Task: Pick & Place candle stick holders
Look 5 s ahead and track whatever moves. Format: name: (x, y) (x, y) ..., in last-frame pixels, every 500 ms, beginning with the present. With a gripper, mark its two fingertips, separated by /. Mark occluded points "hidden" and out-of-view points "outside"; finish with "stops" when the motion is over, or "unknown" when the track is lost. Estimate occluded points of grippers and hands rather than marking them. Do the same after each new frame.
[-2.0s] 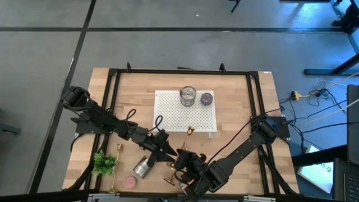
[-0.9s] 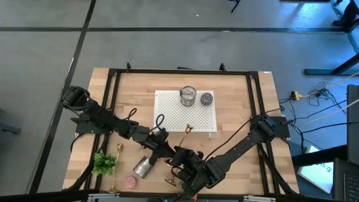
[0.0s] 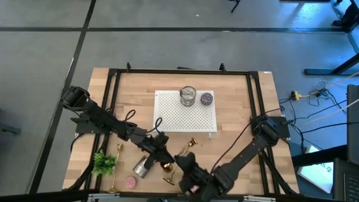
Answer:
gold candlestick holder: (179, 155) (182, 147) (175, 145) (174, 142) (166, 136) (155, 139) (147, 146) (143, 148) (155, 139) (171, 129) (175, 134)
robot's left gripper: (175, 160)/(175, 161) (179, 152)/(179, 153) (176, 147)/(176, 147) (175, 144)/(175, 145) (167, 139)/(167, 139) (158, 139)/(158, 140) (146, 150)/(146, 150) (145, 150)/(145, 151) (159, 143)/(159, 143) (175, 131)/(175, 131) (177, 137)/(177, 137)
robot's right gripper: (176, 161)/(175, 157) (180, 176)/(182, 169) (189, 157)/(195, 149) (194, 137)/(200, 131) (184, 134)/(191, 129) (157, 141)/(161, 132) (149, 169)/(147, 159) (151, 161)/(148, 151) (174, 140)/(171, 131) (182, 144)/(178, 135) (181, 138)/(179, 129)

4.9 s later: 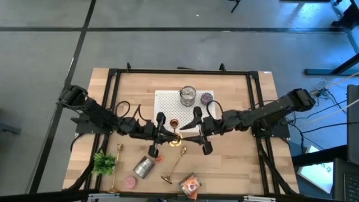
gold candlestick holder: (175, 134) (176, 133) (177, 133) (177, 133) (185, 128) (193, 122) (201, 116) (208, 112) (210, 110) stops
robot's left gripper: (177, 137)/(177, 137) (178, 137)/(178, 137) (179, 136)/(179, 137) (179, 137)/(179, 137) (179, 135)/(178, 138) (172, 132)/(172, 140) (167, 131)/(167, 139) stops
robot's right gripper: (182, 139)/(180, 130) (179, 139)/(177, 129) (175, 138)/(174, 129) (174, 132)/(173, 128) (174, 129)/(175, 128) (190, 121)/(190, 121) (201, 112)/(202, 112) (207, 110)/(208, 109) stops

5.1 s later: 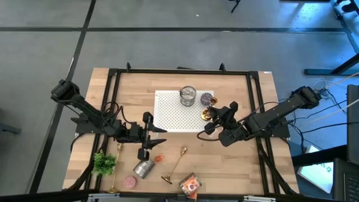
robot's right gripper: (208, 107)/(209, 107) (208, 108)/(209, 107) (206, 109)/(208, 107) (205, 111)/(209, 106) (207, 114)/(212, 109) (213, 124)/(216, 118) (212, 137)/(213, 130) (212, 129)/(213, 125) (209, 141)/(209, 140) (209, 129)/(209, 129) (207, 121)/(207, 121)

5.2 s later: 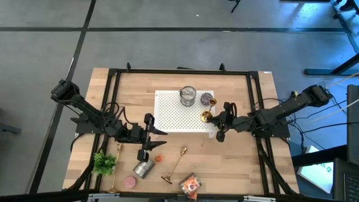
robot's left gripper: (168, 134)/(167, 142) (168, 135)/(167, 142) (168, 135)/(167, 142) (168, 135)/(167, 142) (166, 143)/(164, 150) (158, 156)/(153, 163) (156, 162)/(152, 169) (168, 181)/(165, 190) (149, 180)/(149, 186) (133, 185)/(135, 190) (126, 188)/(129, 193)
robot's right gripper: (207, 119)/(207, 119) (207, 116)/(207, 116) (208, 115)/(208, 115) (208, 115)/(208, 115) (205, 131)/(205, 131) (214, 149)/(214, 149) (225, 156)/(224, 156) (227, 157)/(227, 157) (219, 149)/(219, 149) (219, 149)/(219, 149) (217, 147)/(216, 147)

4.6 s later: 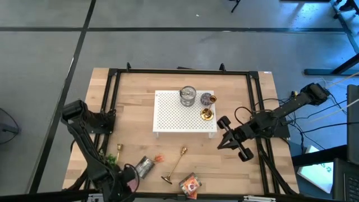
robot's left gripper: (127, 188)/(130, 193) (127, 186)/(130, 192) (133, 173)/(136, 180) (124, 150)/(129, 156) (119, 147)/(124, 152) (117, 151)/(122, 156) (116, 152)/(122, 156) (117, 154)/(122, 159) (120, 156)/(121, 157) (124, 156)/(124, 157) (132, 158)/(132, 158)

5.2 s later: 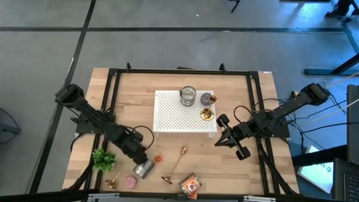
tall gold candlestick holder: (123, 166) (130, 156) (139, 144) (145, 138) (150, 135) (154, 133) (157, 129) (160, 122) (163, 115) stops
robot's left gripper: (134, 155)/(134, 155) (139, 144)/(140, 144) (146, 133)/(146, 134) (149, 126)/(150, 127) (156, 126)/(156, 126) (158, 124)/(158, 125) (159, 123)/(159, 123) (166, 120)/(166, 120) (168, 107)/(168, 107) stops
robot's right gripper: (215, 145)/(215, 145) (215, 145)/(214, 144) (214, 144)/(214, 144) (214, 144)/(214, 144) (214, 144)/(214, 144) (213, 141)/(213, 141) (214, 141)/(213, 141) (222, 138)/(222, 137) (219, 132)/(219, 132) stops

